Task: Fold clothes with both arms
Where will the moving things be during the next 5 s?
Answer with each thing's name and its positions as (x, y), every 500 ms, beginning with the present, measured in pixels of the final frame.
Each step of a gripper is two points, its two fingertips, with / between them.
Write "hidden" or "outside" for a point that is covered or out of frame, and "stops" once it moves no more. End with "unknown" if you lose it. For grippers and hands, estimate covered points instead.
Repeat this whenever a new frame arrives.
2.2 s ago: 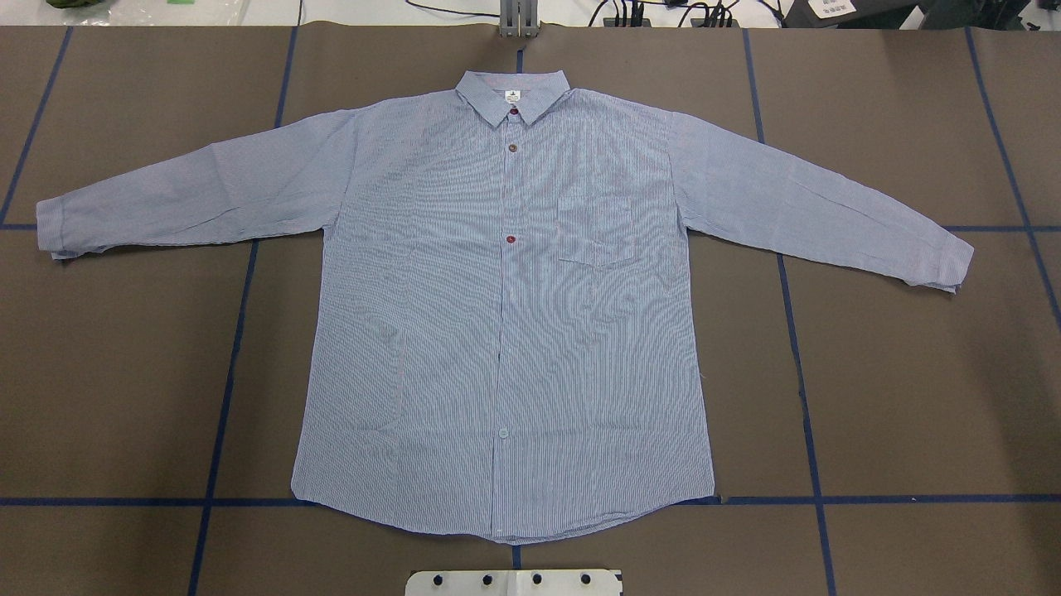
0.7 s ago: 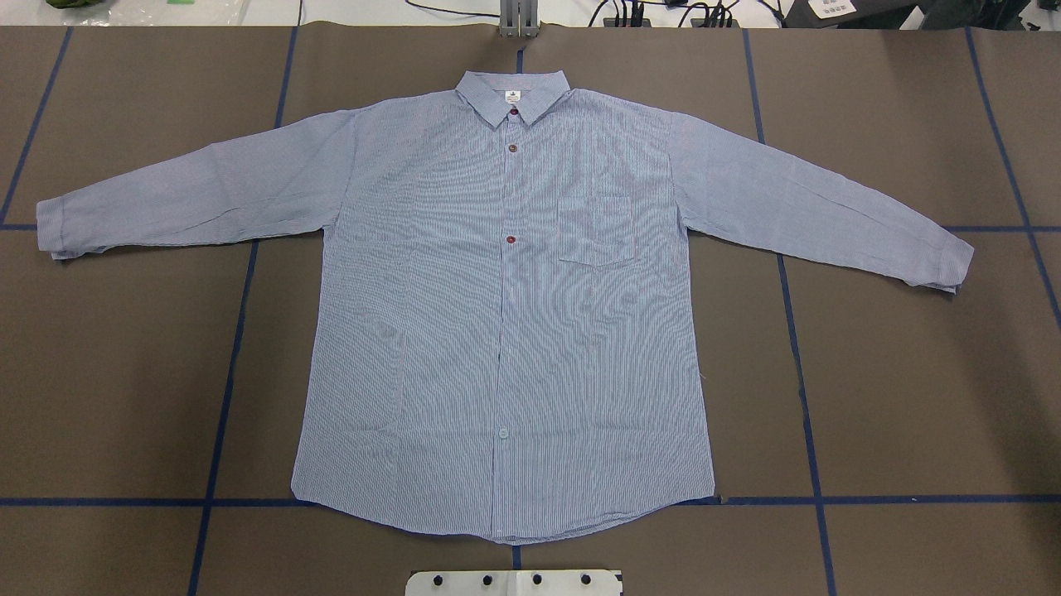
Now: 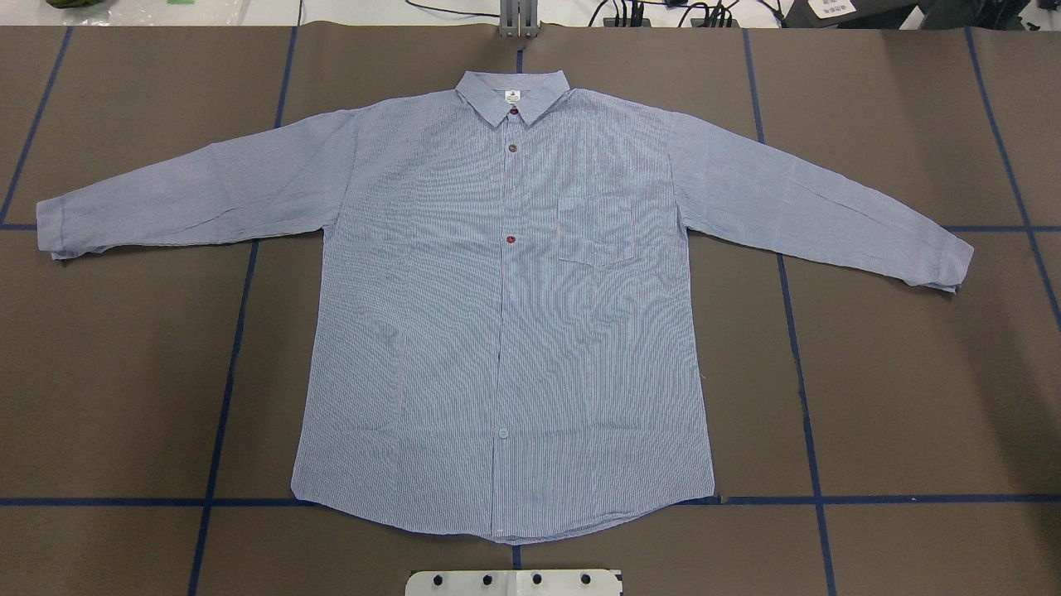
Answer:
blue striped shirt: (504, 290) (504, 290) (504, 290) (504, 290) (504, 290) (504, 290) (505, 290) (509, 291) (504, 291) (489, 296) (479, 299)
robot's right gripper: outside (987, 239)/(1046, 247) (958, 259)/(1013, 270) (945, 267)/(993, 279) (930, 267)/(972, 277) (931, 271)/(966, 279) (938, 274)/(966, 280) (947, 274)/(949, 275) (897, 233)/(899, 233) (706, 148)/(707, 149) (530, 142)/(532, 142)

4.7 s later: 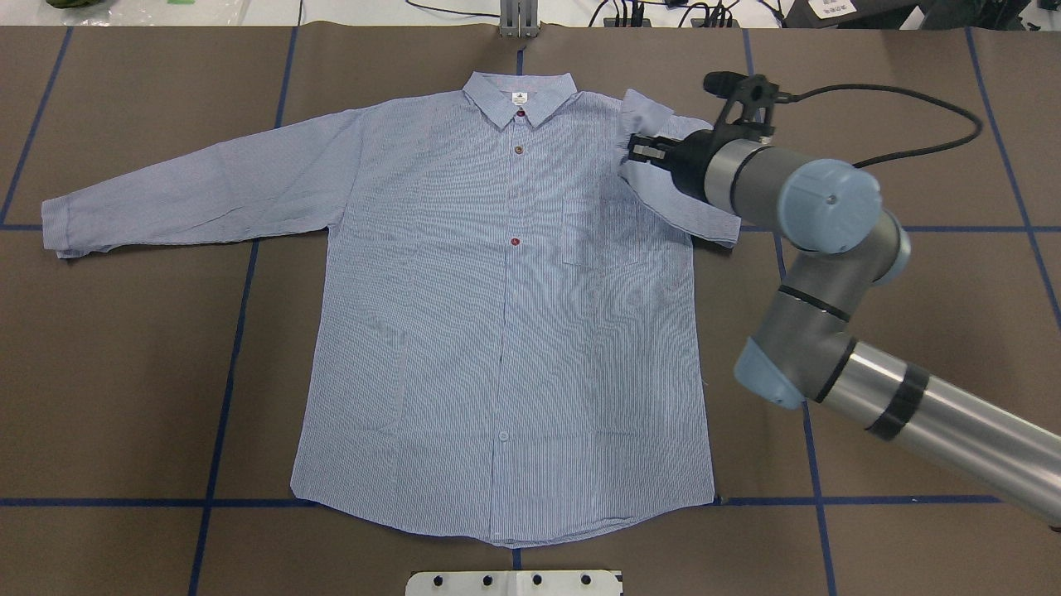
robot's left gripper: outside outside outside outside outside outside outside outside/(41, 225) (3, 219)/(48, 227) (40, 233)/(77, 236) (46, 237)/(76, 239)
robot's right gripper: (625, 141)/(627, 141) (490, 142)/(492, 142) (446, 164)/(459, 167) (408, 168)/(464, 177) (477, 141)/(541, 152) (697, 109)/(766, 105) (926, 104)/(993, 86) (1016, 127)/outside (1025, 130)/outside stops

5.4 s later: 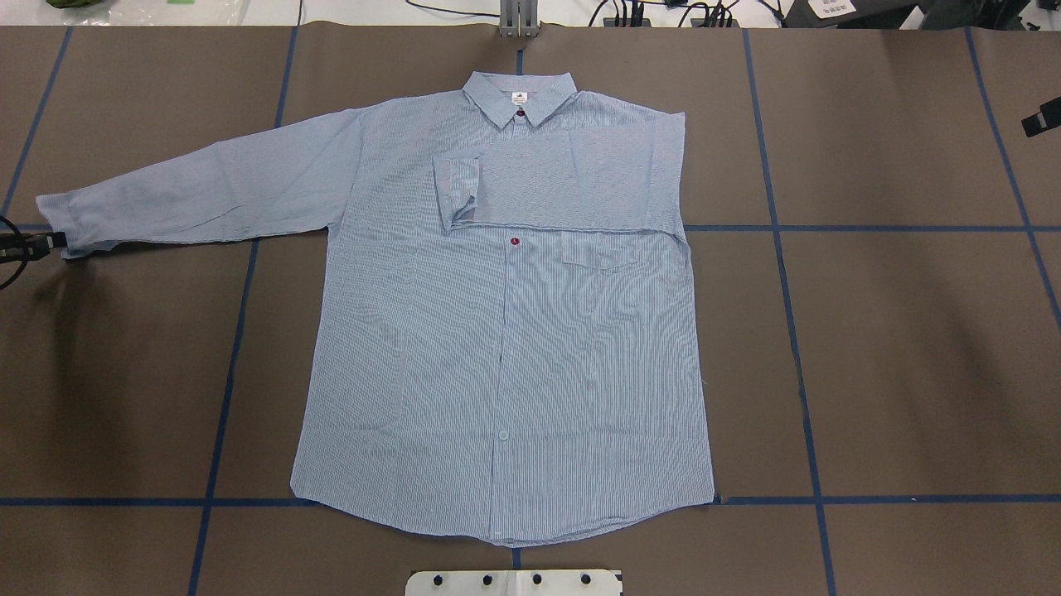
blue striped shirt: (472, 301) (475, 301) (480, 302) (489, 305) (502, 312) (507, 315) stops
robot's left gripper: (59, 238)/(69, 239) (95, 235)/(95, 235) (159, 185)/(160, 185) (277, 133)/(277, 133) (434, 128)/(435, 128) (517, 148)/(518, 148) (559, 174)/(559, 174) (573, 204)/(607, 206) (533, 218)/(596, 229) (430, 249)/(490, 274) (313, 296)/(372, 315)
robot's right gripper: (1028, 128)/outside (1027, 128)/outside (1028, 129)/outside (1029, 132)/outside (1031, 135)/outside (1031, 135)/outside (1031, 135)/outside (1031, 135)/outside (1015, 126)/outside (949, 194)/(1013, 197) (839, 295)/(908, 304)

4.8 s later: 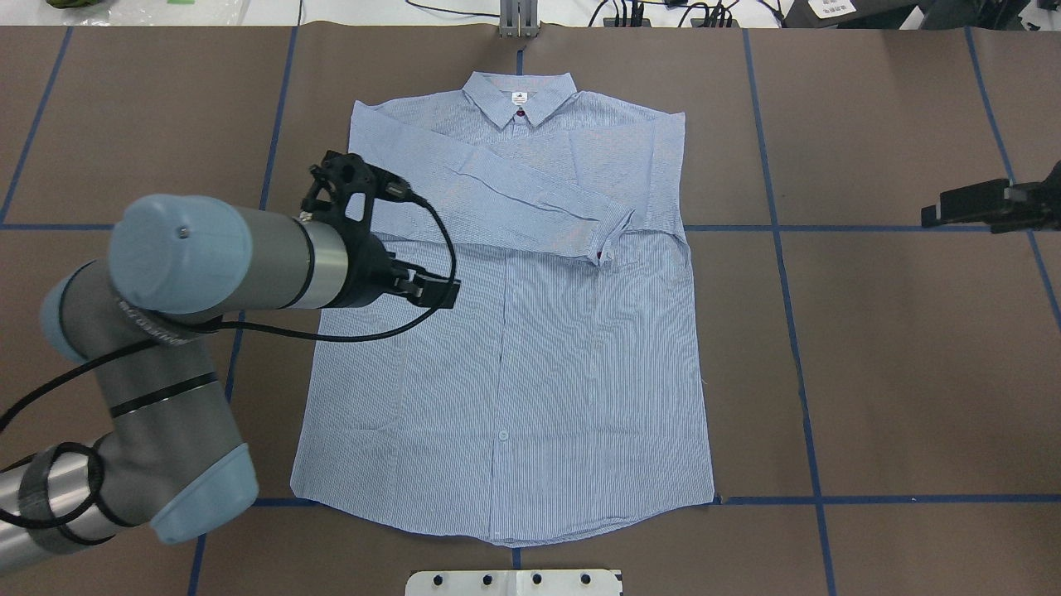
robot's left gripper: (349, 277)/(408, 302) (278, 342)/(335, 352) (283, 418)/(342, 421) (286, 462)/(333, 460) (288, 473)/(327, 472) (288, 480)/(324, 479) (293, 482)/(319, 481) (291, 483)/(315, 483) (299, 484)/(308, 484) (314, 483)/(314, 483) (329, 482)/(329, 482)
robot's right gripper: (882, 258)/(949, 266) (778, 354)/(847, 365) (757, 385)/(825, 394) (755, 388)/(823, 397) (754, 389)/(822, 397) (754, 390)/(822, 398) (754, 390)/(822, 398) (754, 391)/(822, 399) (754, 394)/(822, 402) (741, 420)/(807, 432) (704, 458)/(761, 471)

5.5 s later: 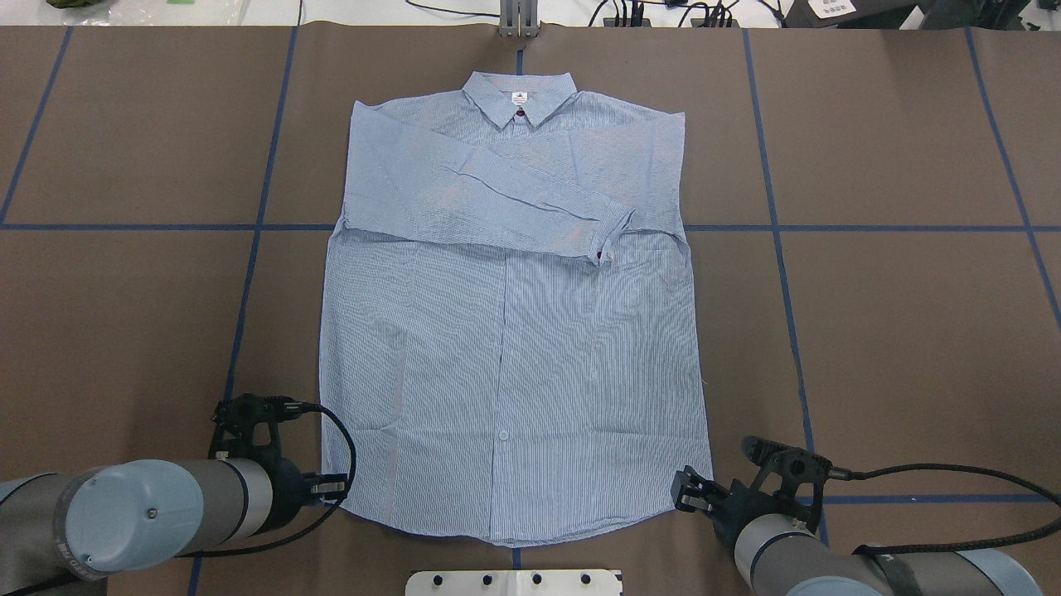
blue striped shirt: (512, 318) (512, 318) (512, 318) (512, 318) (512, 318) (512, 318) (512, 318) (517, 356) (520, 386) (518, 348) (517, 282)
robot's left gripper: (332, 482)/(332, 482) (332, 481)/(333, 481) (332, 481)/(333, 481) (331, 481)/(331, 481) (331, 482)/(332, 482) (331, 482)/(332, 482) (333, 482)/(333, 482) (334, 496)/(334, 496) (283, 525)/(284, 525) (316, 416)/(317, 416) (315, 247)/(316, 247)
robot's right gripper: (686, 472)/(732, 485) (693, 475)/(723, 482) (697, 476)/(725, 483) (695, 480)/(723, 486) (690, 482)/(718, 487) (691, 484)/(711, 488) (701, 481)/(702, 481) (741, 482)/(741, 482) (781, 473)/(782, 473) (771, 377)/(772, 377) (735, 257)/(736, 257)

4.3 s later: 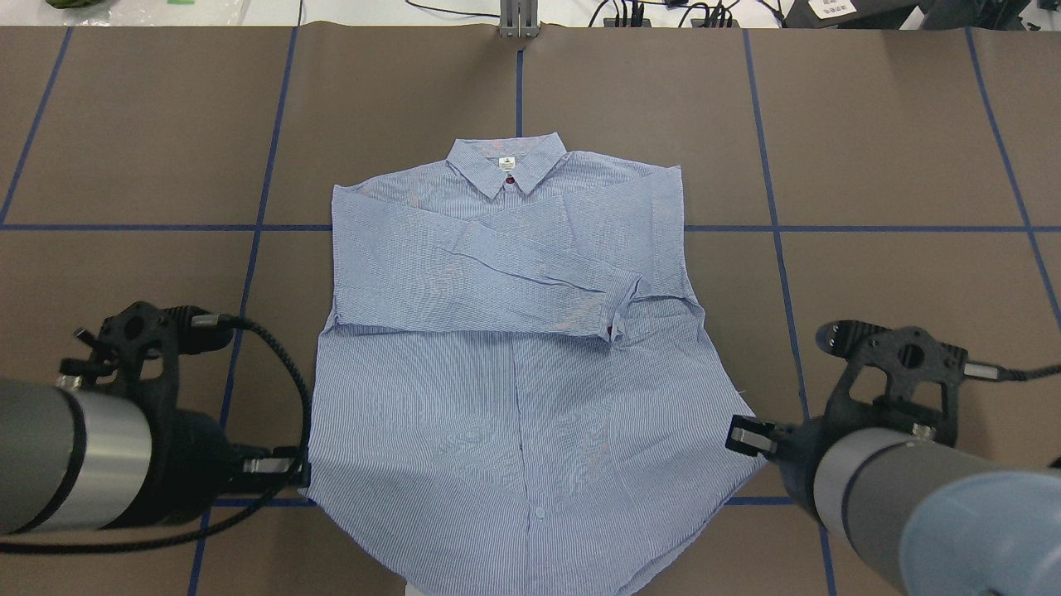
blue striped shirt: (519, 386) (517, 303) (516, 265) (516, 262) (517, 254) stops
robot's left gripper: (302, 478)/(303, 478) (317, 325)/(318, 325) (320, 178)/(321, 178) (352, 145)/(352, 145) (351, 155)/(351, 155) (355, 153)/(356, 154) (324, 163)/(365, 175) (311, 253)/(366, 268) (307, 304)/(360, 317) (314, 327)/(363, 338) (335, 334)/(353, 338)
robot's right gripper: (773, 435)/(774, 435) (759, 309)/(759, 309) (714, 202)/(714, 202) (684, 154)/(684, 154) (683, 158)/(683, 158) (678, 150)/(684, 151) (664, 127)/(710, 132) (679, 135)/(741, 141) stops

